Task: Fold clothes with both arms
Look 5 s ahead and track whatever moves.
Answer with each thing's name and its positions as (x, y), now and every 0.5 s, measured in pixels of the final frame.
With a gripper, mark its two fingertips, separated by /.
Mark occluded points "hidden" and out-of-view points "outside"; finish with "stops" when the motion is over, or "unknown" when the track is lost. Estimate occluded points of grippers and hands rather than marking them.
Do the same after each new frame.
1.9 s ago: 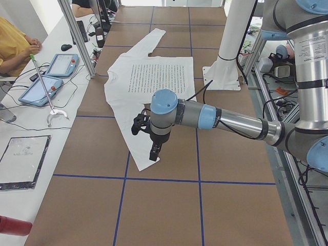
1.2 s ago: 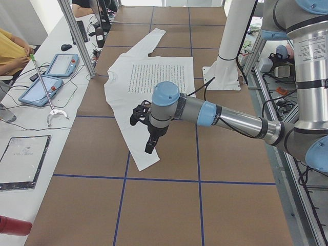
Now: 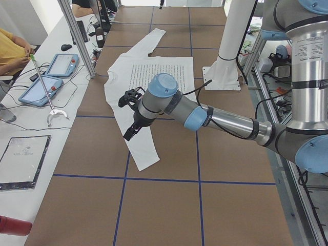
robot's left gripper: (128, 139)/(140, 126) (128, 139)/(141, 126) (128, 139)/(141, 127) (129, 140)/(141, 127) (129, 141)/(142, 128) (129, 141)/(142, 129) (129, 142)/(142, 129) (129, 143)/(142, 130) (129, 143)/(142, 130) (129, 145)/(142, 132) (129, 148)/(141, 135)
robot's right gripper: (161, 10)/(161, 6) (161, 26)/(161, 22) (162, 31)/(163, 27) (163, 32)/(163, 29) (163, 34)/(163, 31) (163, 32)/(163, 32) (156, 28)/(156, 28) (142, 31)/(142, 31) (132, 41)/(132, 41) (131, 58)/(131, 58) (135, 72)/(135, 72)

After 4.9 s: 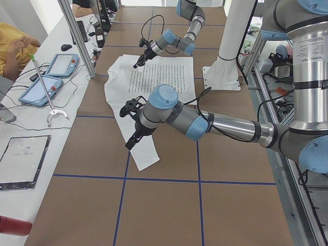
robot's left gripper: (129, 147)/(142, 134) (127, 151)/(140, 138) (128, 152)/(140, 139) (127, 152)/(140, 138) (125, 140)/(136, 126) (128, 137)/(138, 123) (134, 150)/(142, 136) (141, 162)/(148, 148) (148, 161)/(155, 149) (153, 161)/(160, 151) (155, 161)/(159, 154)
robot's right gripper: (134, 69)/(134, 69) (139, 77)/(139, 77) (144, 80)/(144, 80) (144, 82)/(145, 77) (135, 74)/(138, 68) (134, 54)/(136, 48) (137, 32)/(138, 28) (142, 23)/(142, 19) stops

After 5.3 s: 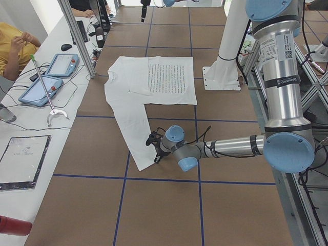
white long-sleeved shirt: (145, 96) (145, 93) (146, 89) (146, 86) (148, 83) (150, 81) stops
robot's left gripper: (157, 160)/(158, 157) (151, 149)/(151, 148) (134, 118)/(135, 118) (127, 76)/(127, 76) (130, 54)/(130, 53) (146, 49)/(146, 48) (154, 57)/(155, 50) (149, 62)/(154, 53) (142, 69)/(149, 60) (141, 73)/(149, 64) (141, 73)/(149, 64)
robot's right gripper: (143, 23)/(143, 19) (143, 23)/(143, 18) (143, 23)/(143, 18) (143, 23)/(143, 18) (143, 23)/(143, 19) (143, 23)/(143, 19) (142, 23)/(143, 19) (142, 33)/(143, 28) (140, 50)/(142, 44) (142, 62)/(145, 54) (144, 63)/(146, 55)

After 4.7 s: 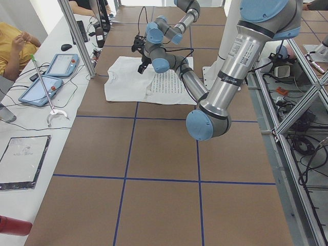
robot's left gripper: (141, 73)/(149, 64) (142, 74)/(149, 65) (142, 75)/(150, 65) (142, 75)/(150, 66) (142, 75)/(150, 66) (142, 76)/(150, 66) (142, 75)/(150, 66) (143, 75)/(151, 65) (147, 82)/(154, 72) (163, 94)/(167, 82) (182, 98)/(183, 87)
robot's right gripper: (143, 62)/(146, 54) (143, 65)/(146, 56) (144, 67)/(147, 59) (147, 69)/(149, 60) (148, 68)/(150, 58) (151, 61)/(152, 51) (153, 54)/(153, 44) (154, 46)/(153, 37) (161, 39)/(161, 32) (174, 48)/(174, 42) (184, 51)/(185, 45)

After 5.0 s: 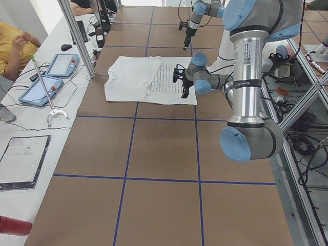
robot's left gripper: (182, 98)/(183, 87) (190, 103)/(189, 94) (192, 105)/(192, 99) (194, 105)/(194, 100) (195, 105)/(195, 100) (195, 103)/(195, 102) (193, 99)/(193, 98) (191, 92)/(191, 92) (189, 92)/(189, 92) stops
robot's right gripper: (184, 51)/(184, 45) (185, 51)/(185, 45) (185, 51)/(185, 45) (185, 51)/(185, 45) (185, 51)/(185, 45) (185, 51)/(185, 45) (186, 51)/(186, 45) (188, 55)/(189, 50) (192, 57)/(192, 53) (192, 59)/(193, 55) (192, 61)/(192, 58)

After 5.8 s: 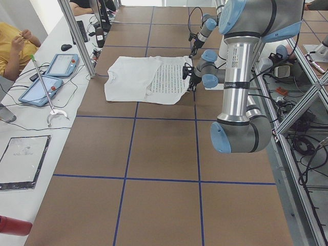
white long-sleeved shirt: (149, 80) (156, 77) (159, 76) (154, 78) (149, 80) stops
robot's left gripper: (188, 90)/(188, 89) (197, 76)/(197, 76) (196, 68)/(196, 67) (168, 69)/(168, 69) (148, 73)/(148, 73) (137, 84)/(137, 84) (131, 92)/(132, 91) (130, 93)/(131, 92) (143, 94)/(146, 85) (160, 103)/(162, 93) (167, 104)/(168, 96)
robot's right gripper: (189, 56)/(189, 56) (193, 42)/(193, 42) (189, 32)/(189, 32) (173, 31)/(173, 31) (156, 35)/(156, 35) (144, 39)/(144, 39) (139, 48)/(139, 48) (138, 50)/(139, 48) (139, 51)/(141, 43) stops

